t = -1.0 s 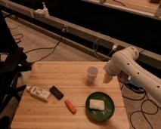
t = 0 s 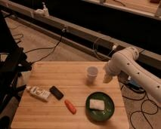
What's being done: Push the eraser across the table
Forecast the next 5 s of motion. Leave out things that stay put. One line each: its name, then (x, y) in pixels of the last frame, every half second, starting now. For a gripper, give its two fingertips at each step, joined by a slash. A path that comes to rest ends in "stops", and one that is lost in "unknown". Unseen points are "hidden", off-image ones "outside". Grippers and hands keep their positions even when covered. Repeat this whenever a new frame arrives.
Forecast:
black eraser: (56, 93) (56, 93) (56, 93) (56, 93) (56, 93) (56, 93) (56, 93) (56, 93) (56, 93) (55, 94) (53, 95)
robot's right gripper: (104, 83)/(104, 70) (104, 83)/(104, 70) (104, 78)/(104, 75) (98, 73)/(98, 72) (82, 79)/(81, 78) (74, 84)/(74, 83) (73, 85)/(73, 84) (69, 87)/(69, 86) (65, 90)/(64, 89) (60, 92)/(60, 91) (56, 94)/(56, 93)

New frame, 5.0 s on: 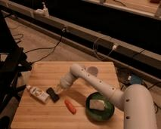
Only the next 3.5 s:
black eraser: (53, 95) (52, 95) (52, 95) (52, 95) (50, 96) (48, 98) (45, 99) (43, 101)
white labelled bottle: (38, 94) (38, 95) (38, 95) (38, 95) (38, 95) (37, 96) (36, 97) (34, 97)
robot's right gripper: (56, 94)/(56, 93) (49, 97)/(48, 97) (52, 92)/(52, 91) (57, 90)/(57, 89) (56, 94)/(56, 93) (52, 98)/(52, 97) (46, 100)/(45, 99) (39, 105)/(38, 104)

